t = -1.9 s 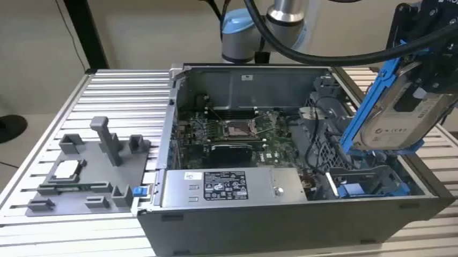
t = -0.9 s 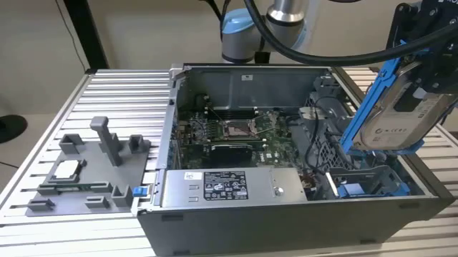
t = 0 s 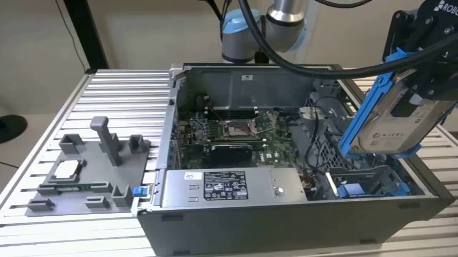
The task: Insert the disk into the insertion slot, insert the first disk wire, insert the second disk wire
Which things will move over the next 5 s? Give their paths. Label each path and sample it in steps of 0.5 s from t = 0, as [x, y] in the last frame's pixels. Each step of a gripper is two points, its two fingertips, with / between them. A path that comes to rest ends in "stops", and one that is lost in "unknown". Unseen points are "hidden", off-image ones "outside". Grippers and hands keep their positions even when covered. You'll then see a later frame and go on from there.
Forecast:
hard disk in blue caddy: [397, 109] [394, 116] [391, 121] [389, 126] [387, 130] [385, 135] [383, 139] [381, 143] [380, 145] [379, 146] [378, 148]
gripper: [393, 108]/[393, 108] [390, 115]/[390, 115] [388, 119]/[388, 119] [387, 124]/[387, 124] [386, 128]/[386, 128] [384, 131]/[384, 131] [382, 135]/[382, 135] [380, 137]/[380, 137] [379, 141]/[379, 141] [377, 142]/[377, 142] [376, 144]/[376, 144]

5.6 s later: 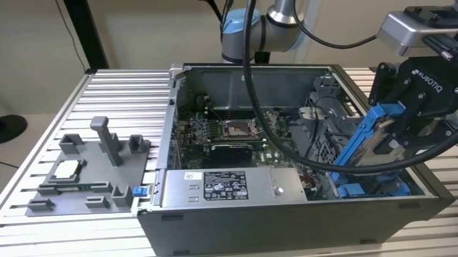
hard disk in blue caddy: [376, 150] [377, 150] [378, 150] [378, 150] [378, 150] [377, 152] [376, 153] [378, 150] [383, 144] [389, 136] [387, 141]
gripper: [376, 144]/[376, 144] [377, 141]/[377, 141] [378, 141]/[378, 141] [380, 142]/[380, 142] [378, 144]/[378, 144] [377, 146]/[377, 146] [375, 148]/[375, 148] [377, 146]/[377, 146] [383, 137]/[383, 137] [389, 133]/[389, 133] [388, 137]/[388, 137]

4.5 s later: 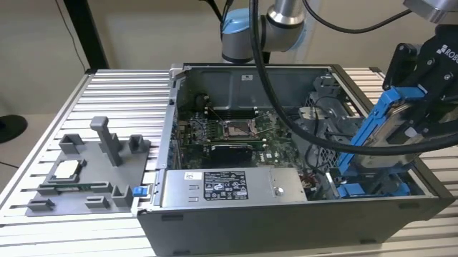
hard disk in blue caddy: [389, 136] [387, 141] [385, 145] [382, 149] [379, 153] [375, 155] [371, 158] [370, 160] [369, 162] [368, 165] [366, 171]
gripper: [389, 133]/[389, 133] [388, 137]/[388, 137] [385, 140]/[385, 140] [383, 143]/[383, 143] [379, 146]/[379, 146] [377, 147]/[377, 147] [374, 150]/[374, 150] [372, 150]/[372, 150] [371, 153]/[371, 153] [372, 156]/[372, 156] [372, 160]/[372, 160]

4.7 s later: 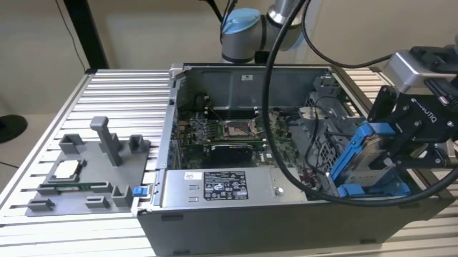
hard disk in blue caddy: [368, 166] [364, 175] [361, 184] [358, 191] stops
gripper: [372, 158]/[372, 158] [371, 160]/[371, 160] [364, 133]/[392, 180] [368, 127]/[397, 174] [373, 118]/[404, 166] [373, 118]/[404, 166] [373, 118]/[404, 166] [372, 117]/[402, 164] [370, 113]/[398, 161] [368, 113]/[395, 161] [367, 113]/[393, 161]

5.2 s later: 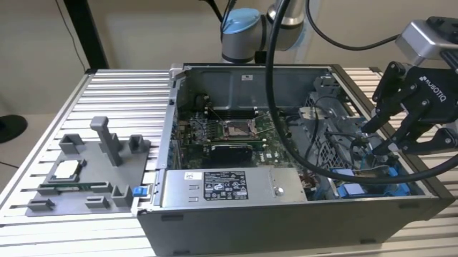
gripper: [367, 113]/[393, 161] [366, 114]/[392, 162] [365, 115]/[390, 163] [364, 116]/[389, 164] [363, 116]/[387, 163] [361, 115]/[384, 162] [358, 114]/[380, 161] [357, 115]/[378, 162] [356, 113]/[376, 160] stops

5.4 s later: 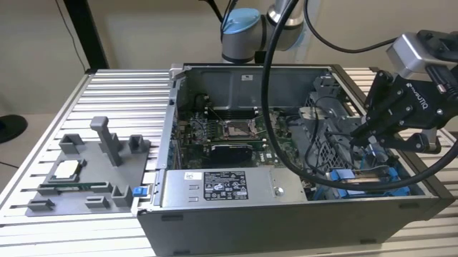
black disk wire: [346, 136] [345, 136] [345, 136] [344, 137] [345, 137] [345, 138] [345, 138] [349, 139] [351, 139] [355, 140] [359, 141]
gripper: [355, 112]/[375, 159] [358, 138]/[358, 138] [358, 139]/[358, 139] [357, 142]/[357, 142] [356, 144]/[356, 144] [357, 147]/[357, 147] [361, 148]/[361, 148] [365, 150]/[365, 150] [369, 153]/[369, 153] [373, 155]/[373, 155] [377, 158]/[377, 158]

